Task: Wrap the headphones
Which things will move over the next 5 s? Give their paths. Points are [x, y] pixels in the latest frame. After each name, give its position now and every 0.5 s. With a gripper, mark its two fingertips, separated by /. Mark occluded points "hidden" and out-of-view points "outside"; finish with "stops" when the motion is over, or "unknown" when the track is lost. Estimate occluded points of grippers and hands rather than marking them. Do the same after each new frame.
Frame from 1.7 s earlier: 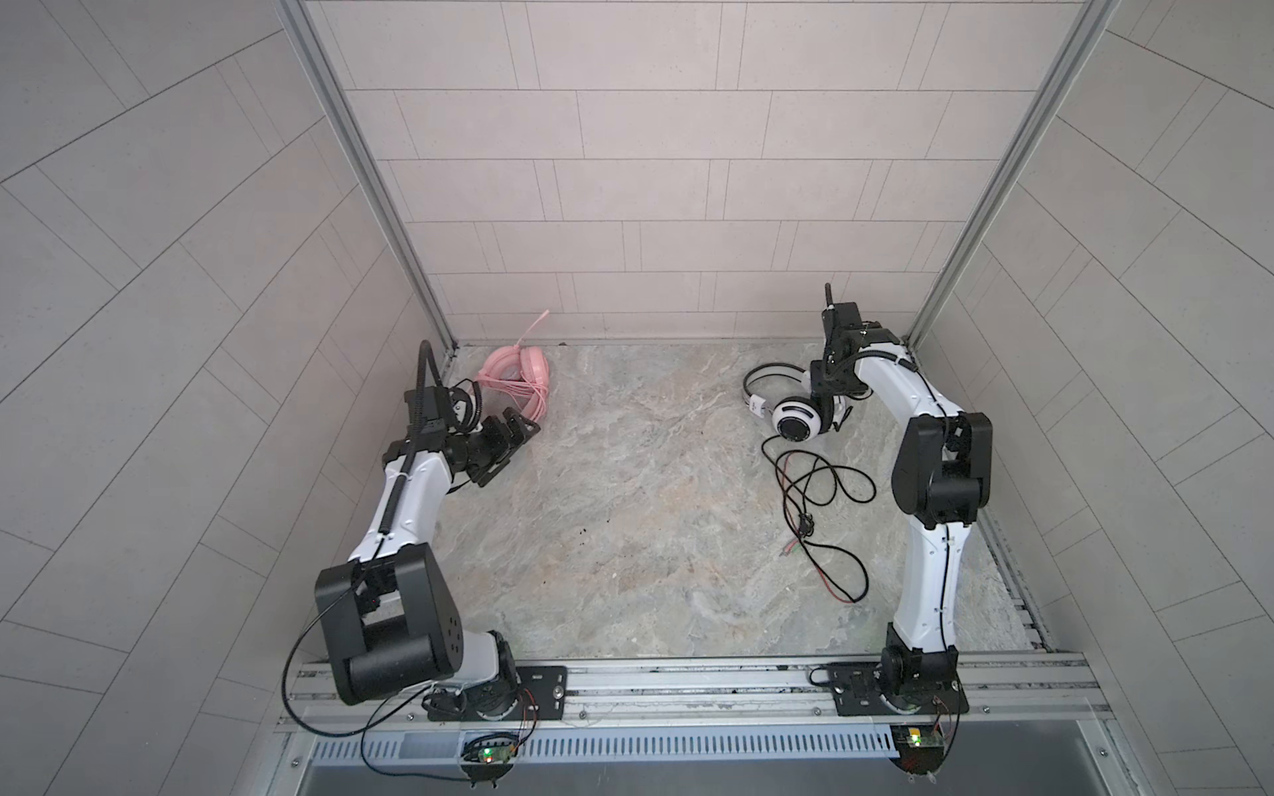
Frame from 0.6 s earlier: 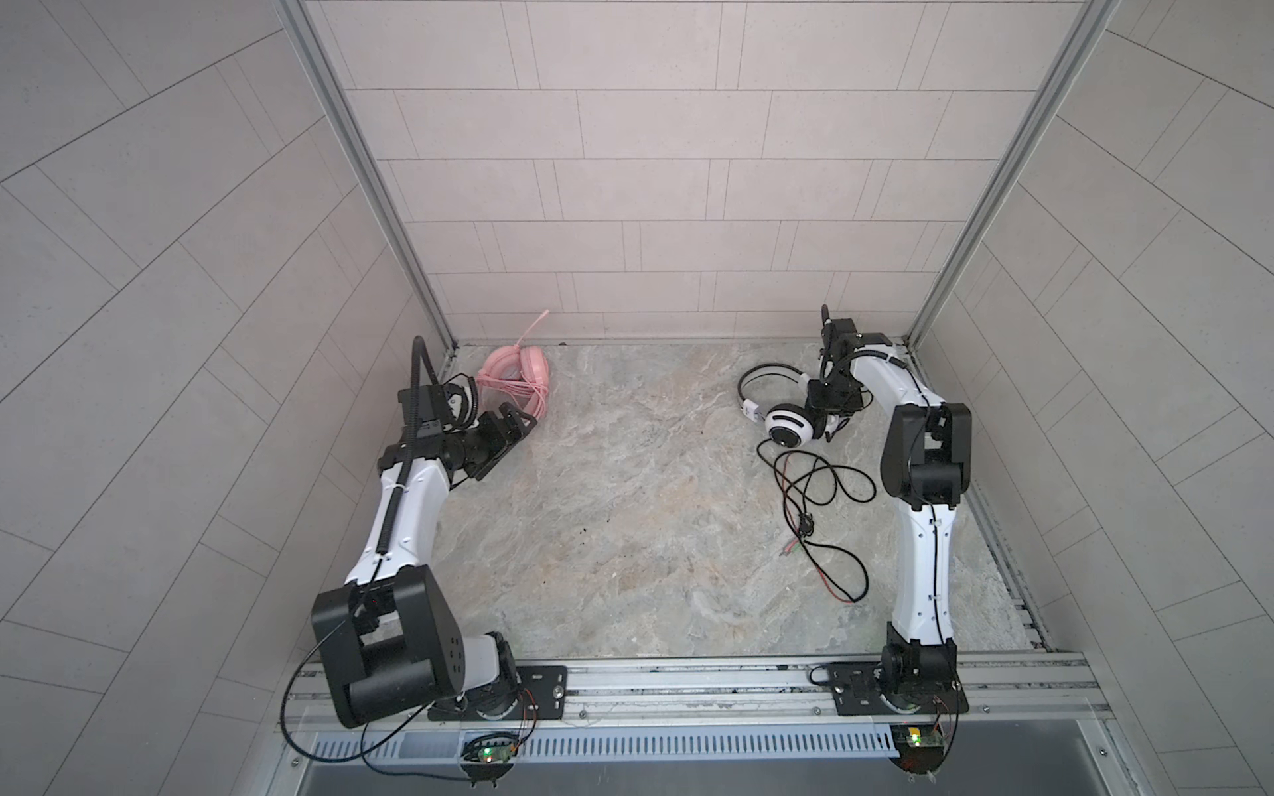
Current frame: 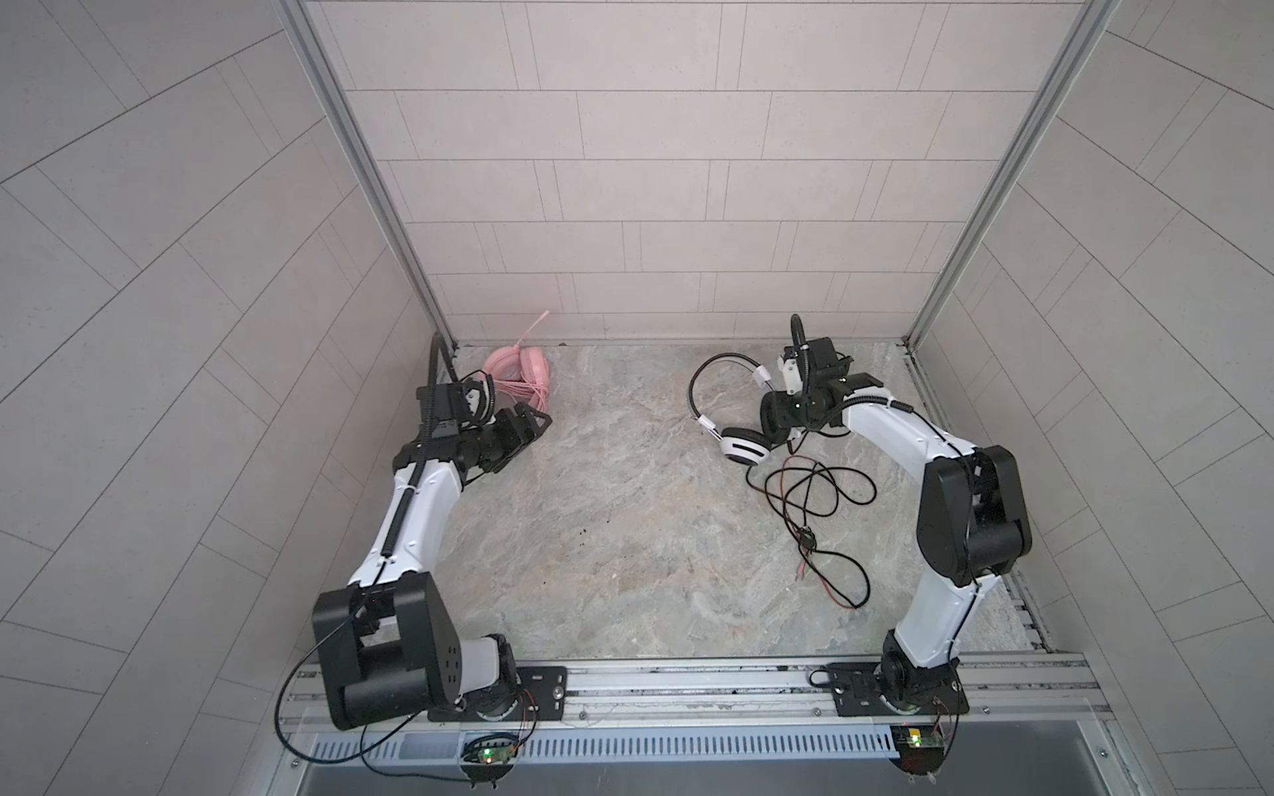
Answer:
black and white wired headphones: [745, 412] [683, 436] [663, 436] [660, 434] [665, 436] [660, 437] [640, 422] [629, 400] stops
left gripper: [526, 404]/[551, 420] [593, 380]/[616, 401] [618, 383]/[634, 403] [618, 387]/[628, 403] [614, 398]/[622, 408] [604, 406]/[610, 414] [584, 408]/[588, 416] [576, 398]/[578, 404] stops
right gripper: [774, 412]/[784, 426] [710, 426]/[721, 443] [688, 424]/[700, 442] [683, 422]/[695, 440] [685, 420]/[697, 439] [693, 398]/[706, 424] [759, 426]/[769, 451] [750, 442]/[757, 459] [712, 441]/[718, 455] [711, 436]/[717, 449] [692, 446]/[700, 456]

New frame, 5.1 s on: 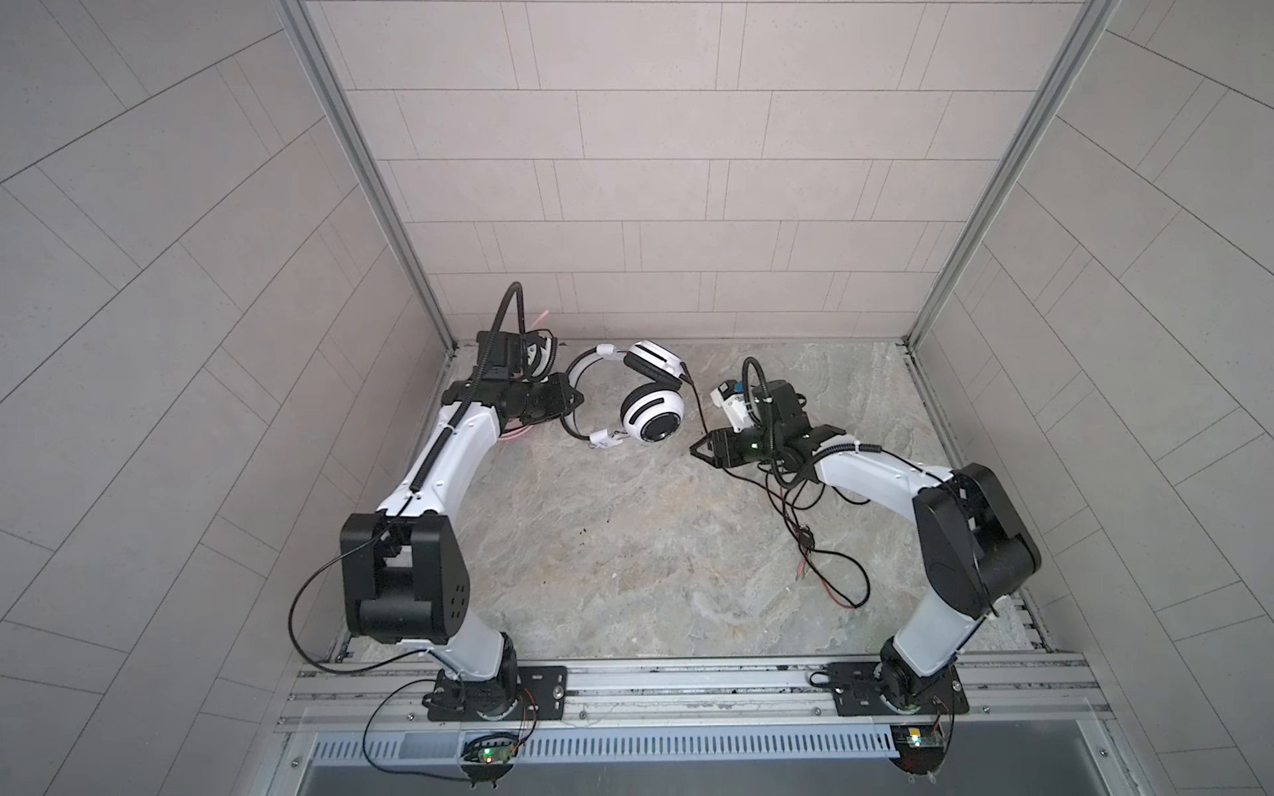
black and white wired headphones: [631, 394] [629, 396] [611, 393] [605, 379] [603, 364] [603, 363] [593, 354] [578, 339] [592, 329] [609, 338] [636, 368]
left gripper: [581, 394]/[583, 400] [577, 398]/[579, 404] [559, 398]/[561, 404] [551, 384]/[553, 390] [545, 368]/[547, 374] [545, 367]/[547, 373] [538, 367]/[541, 373] [529, 367]/[532, 373] [542, 358]/[546, 364] [551, 361]/[555, 367] [575, 375]/[579, 383]
right gripper: [689, 448]/[697, 458] [731, 432]/[735, 440] [759, 432]/[769, 453] [751, 453]/[764, 474] [742, 473]/[753, 491] [748, 479]/[757, 497] [735, 500]/[747, 521] [709, 531]/[728, 556] [691, 547]/[715, 569] [699, 541]/[722, 562] [672, 533]/[683, 541]

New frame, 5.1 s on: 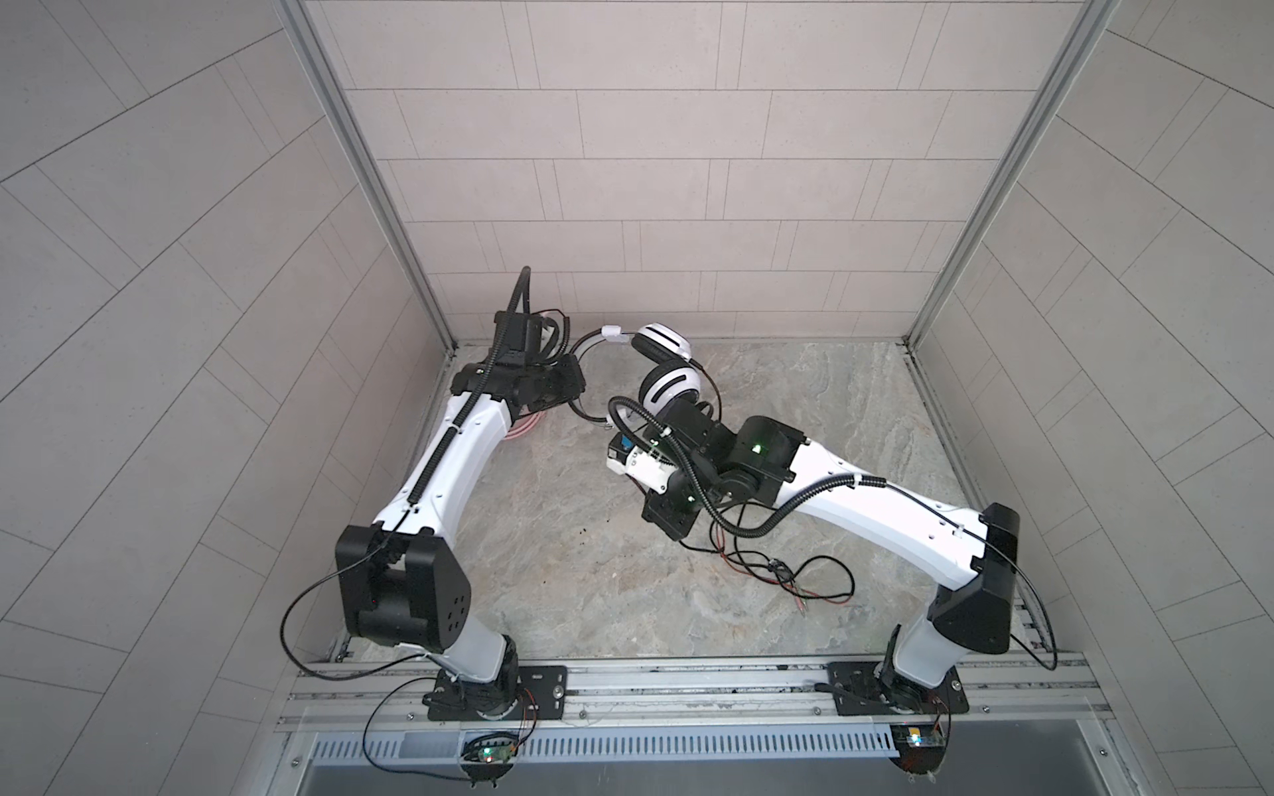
black and white wired headphones: [641, 374] [651, 388] [661, 412] [659, 418] [664, 421] [677, 439] [687, 455] [689, 458] [690, 453] [696, 422] [692, 370]
left gripper: [579, 378]/[583, 386] [599, 384]/[603, 390] [609, 398]/[611, 406] [607, 397]/[609, 405] [610, 396]/[611, 404] [629, 404]/[629, 412] [641, 416]/[639, 424] [646, 419]/[643, 427] [647, 415]/[644, 423] [649, 388]/[647, 396] [641, 346]/[639, 354]
right gripper: [667, 531]/[675, 537] [661, 434]/[667, 440] [679, 402]/[683, 408] [715, 400]/[717, 406] [742, 409]/[744, 415] [747, 390]/[749, 396] [738, 388]/[740, 394] [730, 402]/[732, 408] [728, 410]/[730, 416] [733, 429]/[735, 437] [722, 444]/[726, 454]

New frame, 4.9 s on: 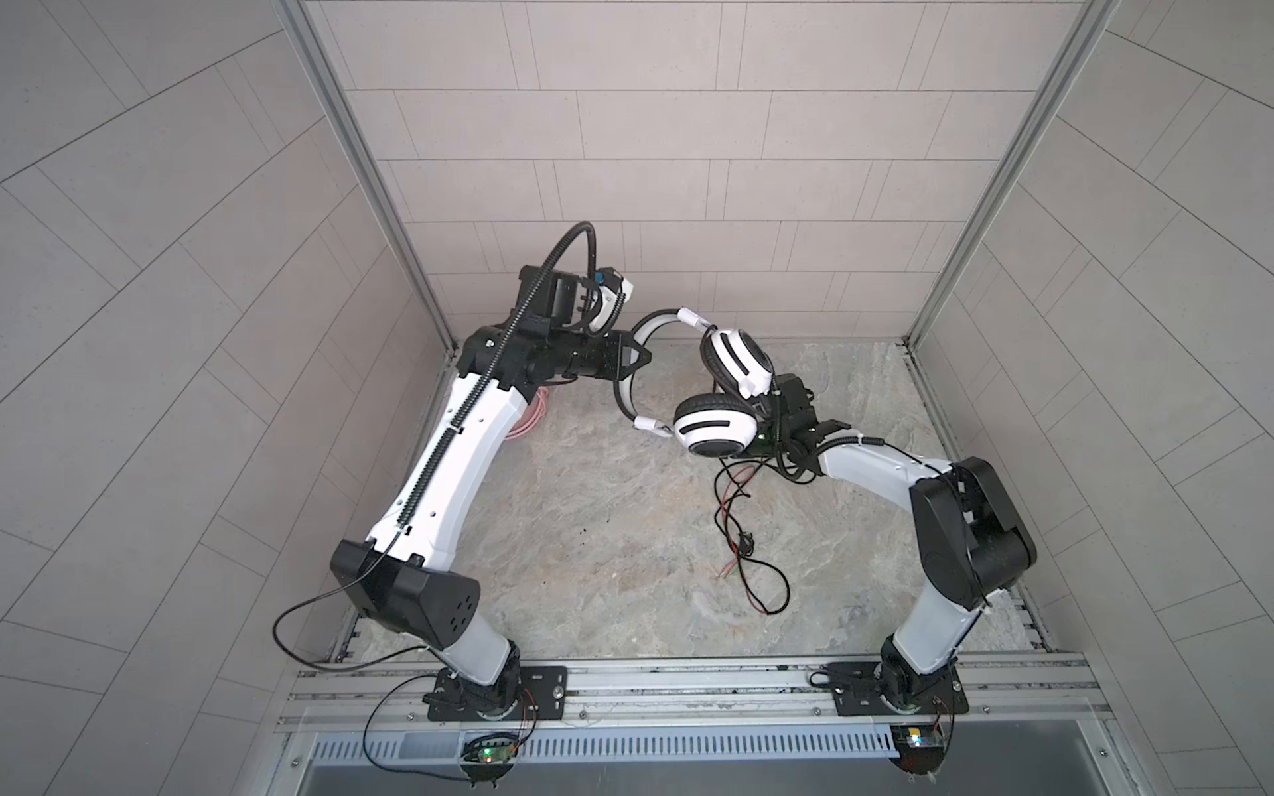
black and white wired headphones: [701, 384] [655, 315] [609, 247] [619, 255] [620, 261] [623, 261] [621, 265] [615, 265] [603, 295] [601, 302] [601, 312]
left gripper: [649, 354]/[647, 362] [609, 311]/[608, 319] [569, 269]/[569, 277] [579, 275]/[579, 283] [582, 282]/[582, 290] [585, 285]/[585, 293] [579, 289]/[579, 297] [565, 291]/[565, 298] [549, 318]/[551, 326] [549, 326]/[551, 334] [549, 334]/[551, 342]
right gripper: [725, 442]/[729, 452] [713, 455]/[717, 464] [701, 468]/[705, 476] [691, 438]/[695, 446] [671, 431]/[674, 439] [665, 434]/[669, 442] [687, 468]/[691, 474] [699, 486]/[705, 492] [715, 497]/[721, 503] [736, 484]/[742, 490] [751, 470]/[757, 476]

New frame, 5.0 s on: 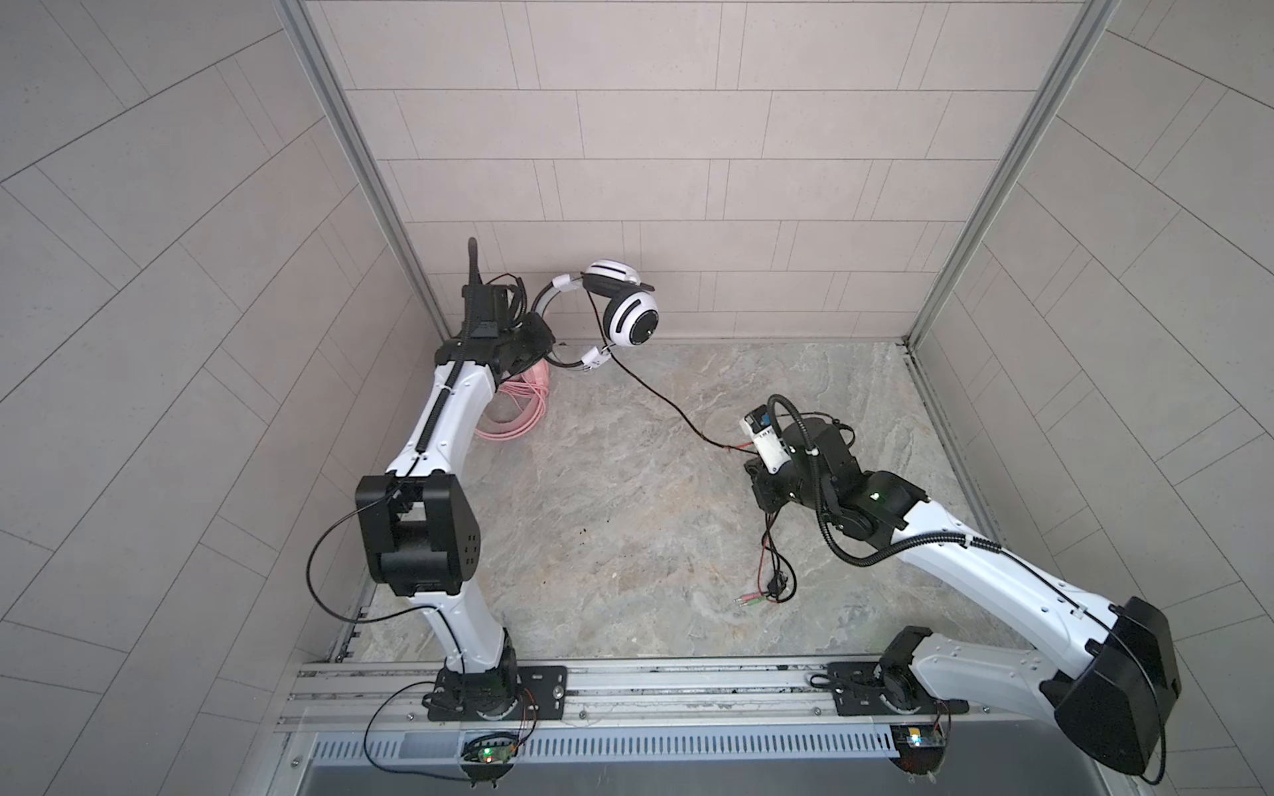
black and white wired headphones: [601, 312] [605, 337] [608, 359] [614, 380] [615, 388] [618, 403] [640, 433] [663, 452] [685, 472] [695, 480] [699, 476]
left gripper: [549, 334]/[551, 342] [554, 353]/[556, 361] [559, 369]/[561, 377] [568, 380]/[569, 388] [569, 385]/[569, 393] [569, 397]/[569, 405] [587, 414]/[587, 422] [609, 426]/[607, 434] [635, 438]/[631, 446] [649, 440]/[645, 448] [653, 436]/[649, 444]
right gripper: [751, 470]/[757, 476] [740, 451]/[745, 457] [735, 432]/[739, 438] [740, 411]/[744, 417] [749, 390]/[753, 396] [757, 378]/[761, 384] [750, 362]/[754, 368] [746, 344]/[751, 350] [780, 316]/[784, 322] [786, 328]/[790, 334] [794, 370]/[798, 376]

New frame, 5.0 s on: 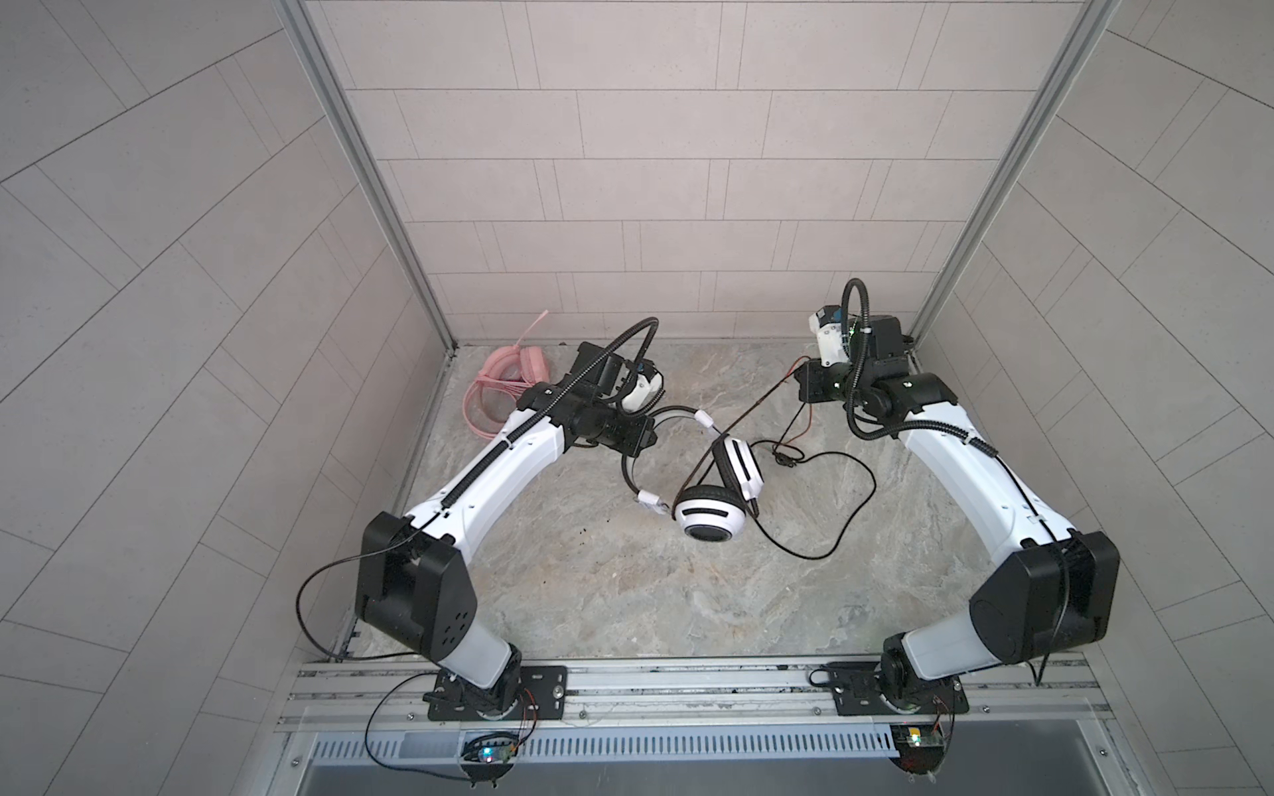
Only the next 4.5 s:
black and white wired headphones: [699, 476] [698, 478] [698, 473] [704, 439] [679, 382] [666, 365] stops
left gripper: [653, 436]/[649, 444] [656, 435]/[652, 443] [651, 428]/[647, 436] [654, 396]/[650, 404] [631, 357]/[629, 365] [620, 349]/[618, 357] [621, 356]/[619, 364] stops
right gripper: [794, 370]/[798, 376] [762, 391]/[766, 397] [735, 421]/[739, 430] [726, 438]/[730, 448] [710, 445]/[717, 457] [711, 443]/[719, 458] [711, 458]/[721, 470] [694, 466]/[704, 478] [686, 461]/[694, 473] [681, 457]/[689, 469]

